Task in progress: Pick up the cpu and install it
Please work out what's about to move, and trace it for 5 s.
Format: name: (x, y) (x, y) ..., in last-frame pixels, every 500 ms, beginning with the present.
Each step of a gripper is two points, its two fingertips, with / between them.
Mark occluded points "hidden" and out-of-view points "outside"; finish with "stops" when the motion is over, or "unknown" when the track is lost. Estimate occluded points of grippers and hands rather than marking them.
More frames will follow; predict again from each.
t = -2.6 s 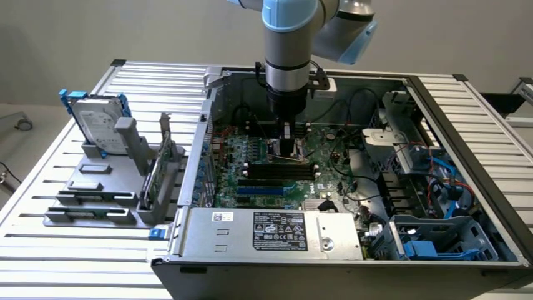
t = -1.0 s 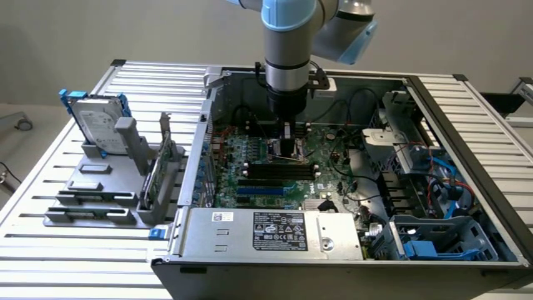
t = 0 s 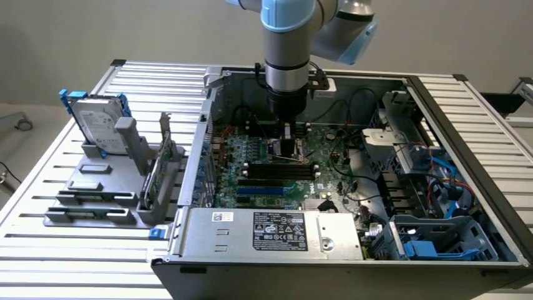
gripper: (287, 157)/(286, 141) (287, 158)/(286, 141) (287, 158)/(286, 141) (288, 156)/(286, 140) (288, 153)/(287, 137) (286, 150)/(285, 133) (283, 149)/(282, 126) (280, 149)/(279, 123) (276, 146)/(275, 125) (271, 143)/(271, 129) (268, 140)/(268, 132)

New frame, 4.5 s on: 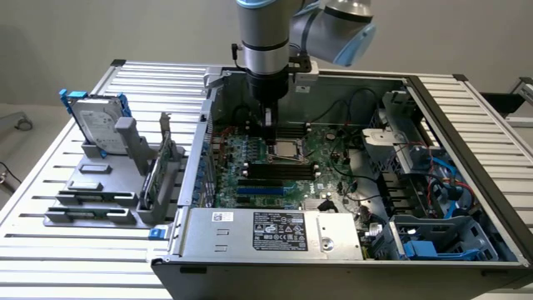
gripper: (271, 143)/(271, 129) (268, 140)/(268, 132) (267, 136)/(267, 135) (267, 136)/(267, 136) (267, 136)/(267, 136) (267, 136)/(267, 136) (269, 134)/(269, 134) (279, 131)/(279, 131) (290, 129)/(290, 129) (301, 127)/(301, 126) (311, 126)/(311, 126)

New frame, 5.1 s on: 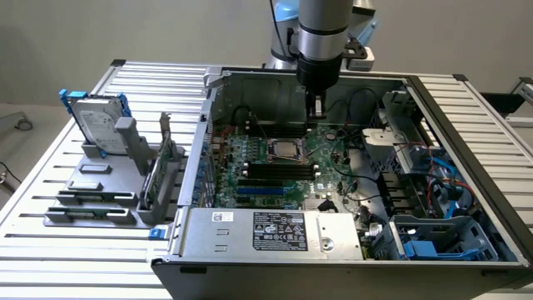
gripper: (313, 126)/(313, 126) (321, 126)/(321, 125) (327, 126)/(327, 125) (333, 126)/(333, 125) (336, 127)/(336, 127) (335, 129)/(335, 129) (335, 132)/(335, 132) (334, 135)/(334, 135) (329, 136)/(329, 136) (322, 136)/(322, 136) (316, 136)/(316, 135)

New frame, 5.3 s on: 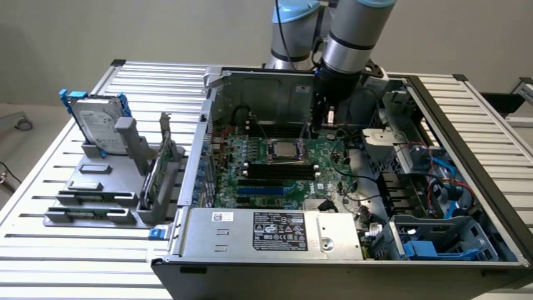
metal CPU socket lever: (304, 144) (302, 144) (299, 144) (297, 144) (294, 145) (292, 146) (290, 147) (288, 148) (287, 150) stops
gripper: (313, 136)/(313, 136) (309, 137)/(309, 136) (303, 137)/(303, 137) (296, 137)/(296, 137) (289, 137)/(289, 137) (283, 137)/(283, 137) (280, 139)/(280, 138) (276, 139)/(276, 139) (274, 141)/(274, 141) stops

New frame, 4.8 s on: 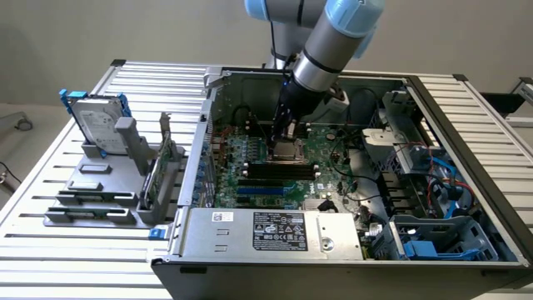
gripper: (271, 144)/(271, 144) (271, 145)/(271, 144) (270, 146)/(270, 146) (269, 147)/(269, 147) (269, 146)/(269, 146) (269, 144)/(269, 144) (268, 143)/(268, 142) (261, 141)/(261, 140) (258, 137)/(258, 137) stops

